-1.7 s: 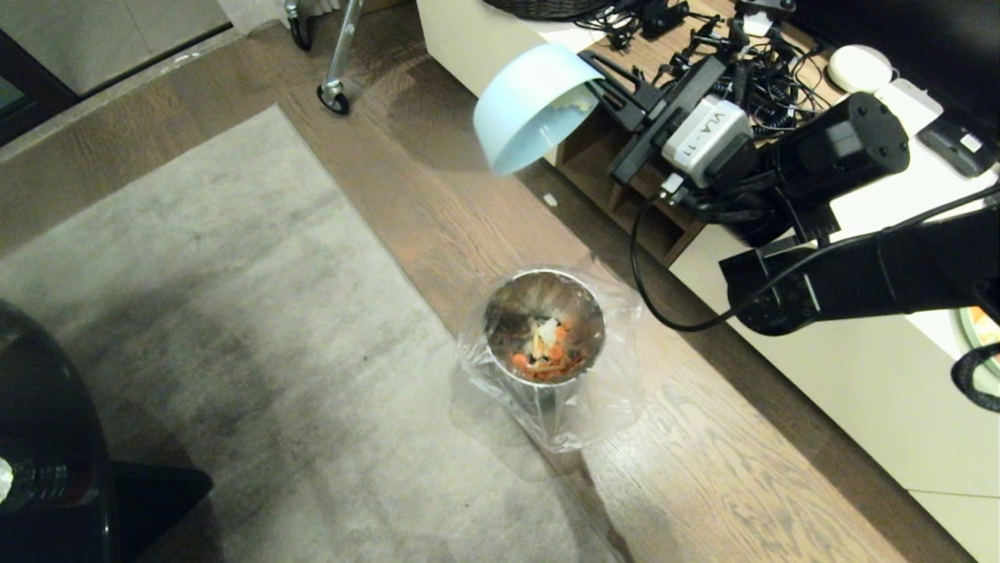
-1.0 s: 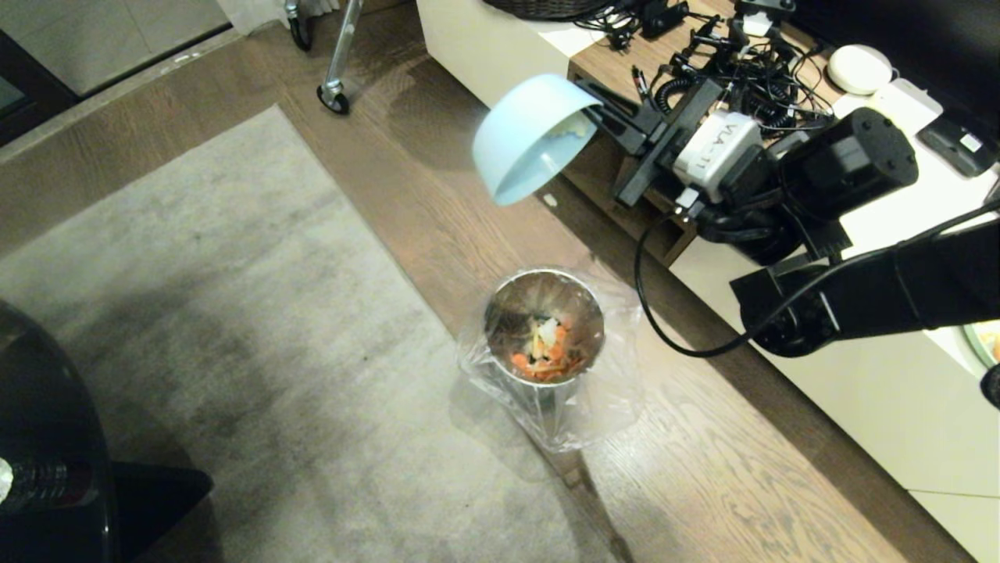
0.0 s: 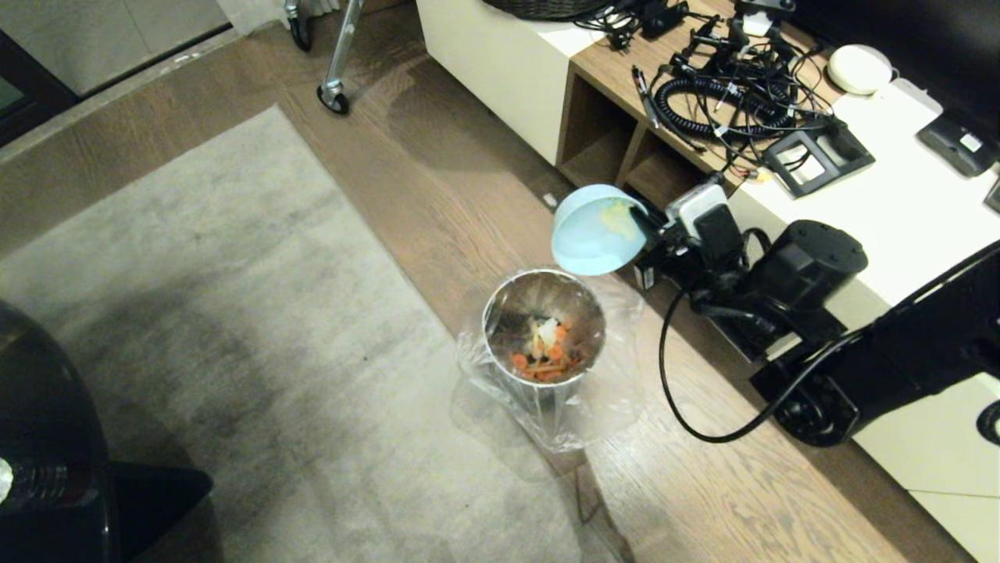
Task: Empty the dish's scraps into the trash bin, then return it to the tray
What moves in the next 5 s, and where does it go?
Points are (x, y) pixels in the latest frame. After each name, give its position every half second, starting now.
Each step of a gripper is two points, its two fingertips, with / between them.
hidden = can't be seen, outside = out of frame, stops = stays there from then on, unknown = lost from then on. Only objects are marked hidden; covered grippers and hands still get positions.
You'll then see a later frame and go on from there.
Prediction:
light blue bowl: (598, 230) (638, 257) (678, 285) (724, 323) (781, 384) (824, 414) (852, 410) (883, 403) (963, 349) (994, 327) (989, 291)
pale green food scrap: (619, 219) (659, 247) (698, 275) (744, 315) (801, 380) (845, 415) (874, 417) (902, 419) hidden hidden hidden
robot's right gripper: (633, 207)/(636, 205) (649, 247)/(652, 245) (690, 261)/(693, 260) (768, 308)/(771, 307) (826, 371)/(829, 370) (876, 420)/(880, 420) (895, 424)/(899, 424) (935, 411)/(938, 412) outside outside outside

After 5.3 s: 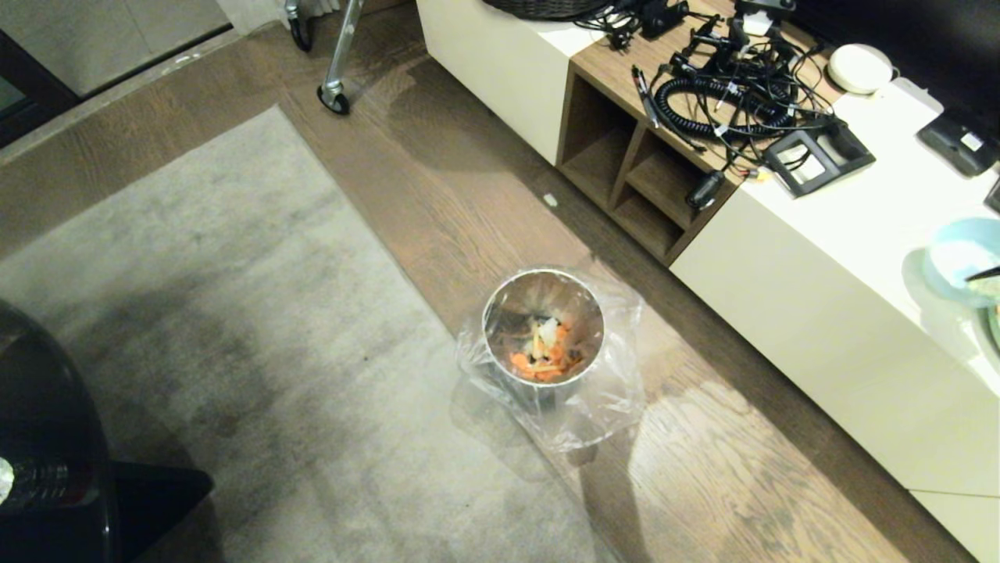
light blue bowl: (969, 261) (945, 255) (947, 264) (946, 262) (943, 261) (941, 261) (938, 261) (922, 250) stops
pale green food scrap: (984, 288) (951, 280) (951, 286) (939, 277) (933, 274) (933, 274) (932, 274) (920, 261) stops
robot's right gripper: outside (969, 296)/(971, 299) (958, 303)/(972, 322) (952, 264)/(986, 312) (946, 263)/(991, 323) (948, 244)/(992, 311) (944, 240)/(979, 310) (926, 224)/(947, 296) (926, 223)/(946, 296) (923, 237)/(945, 310) (923, 234)/(941, 307)

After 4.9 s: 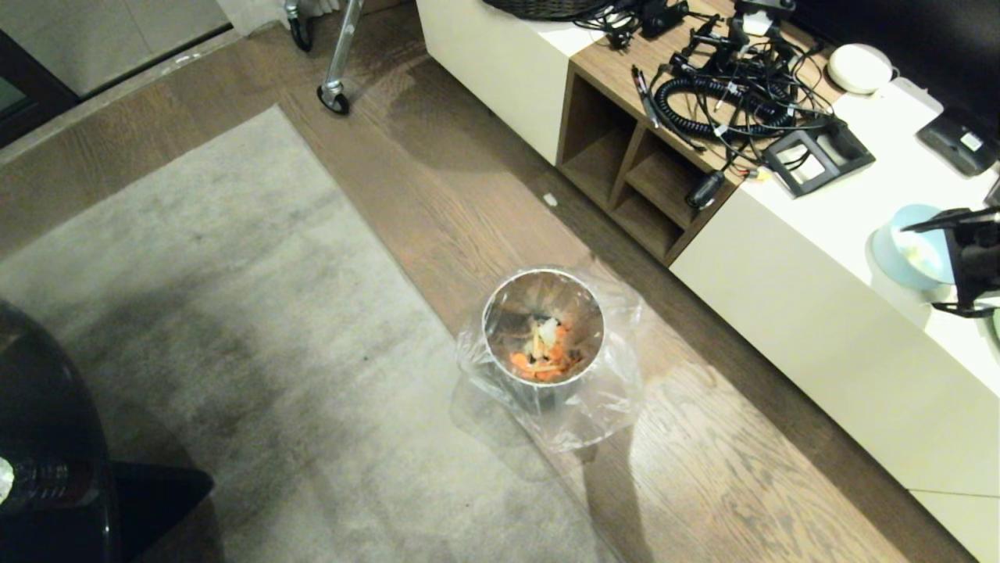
light blue bowl: (919, 247) (914, 240) (906, 220) (897, 200) (887, 180) (797, 181) (706, 182) (657, 201) (625, 188) (583, 193) (565, 206)
pale green food scrap: (916, 258) (914, 255) (903, 241) (891, 227) (880, 213) (788, 213) (696, 214) (649, 225) (623, 204) (573, 227) (556, 241)
robot's right gripper: (923, 234)/(941, 308) (926, 249)/(935, 285) (929, 269)/(929, 271) (935, 253)/(936, 256) (914, 224)/(915, 226) (803, 188)/(805, 191) (722, 199)/(725, 200) (697, 213)/(699, 213) (671, 179)/(674, 179) (632, 160)/(636, 159) (602, 179)/(605, 177)

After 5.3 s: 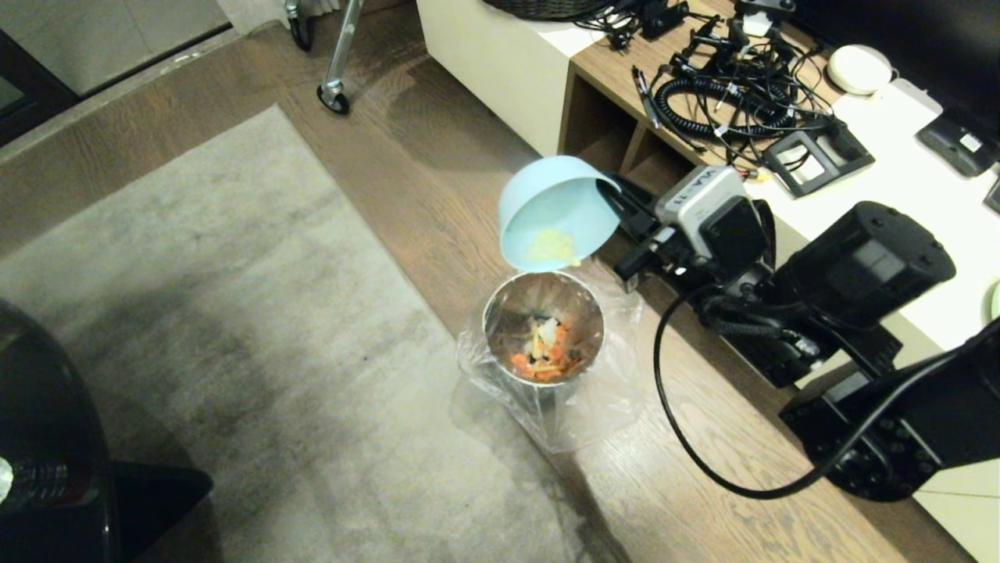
light blue bowl: (558, 213) (552, 194) (546, 175) (541, 154) (539, 98) (543, 54) (544, 22) (543, 5) (544, 0) stops
pale green food scrap: (552, 247) (549, 225) (546, 202) (544, 178) (541, 128) (543, 85) (543, 52) (541, 31) (543, 19) (544, 14) (552, 17)
robot's right gripper: (601, 179)/(604, 177) (613, 182)/(616, 179) (586, 147)/(589, 144) (577, 108)/(579, 104) (585, 50)/(588, 46) (590, 11)/(594, 6) outside outside outside outside outside

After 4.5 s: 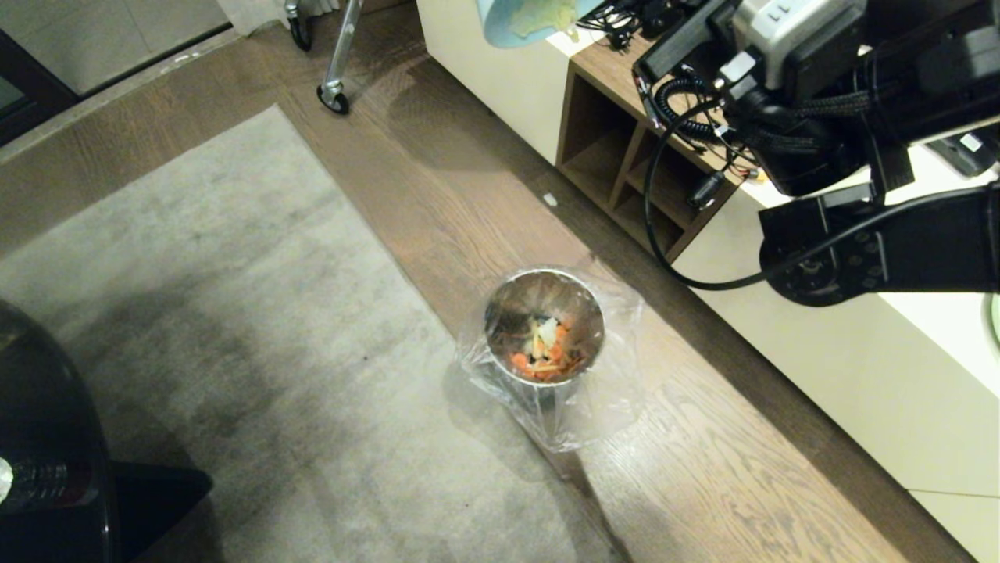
light blue bowl: (544, 0) (550, 0) (564, 0) (564, 0) (547, 2) (584, 25) (629, 92) (686, 225) (744, 358) (810, 442) (900, 524)
pale green food scrap: (544, 14) (553, 17) (566, 22) (573, 20) hidden hidden hidden hidden hidden hidden hidden
robot's right gripper: outside outside outside outside outside outside (659, 113)/(662, 111) (758, 300)/(761, 299) (785, 352)/(789, 352) (843, 427)/(847, 427) (971, 551)/(975, 551)

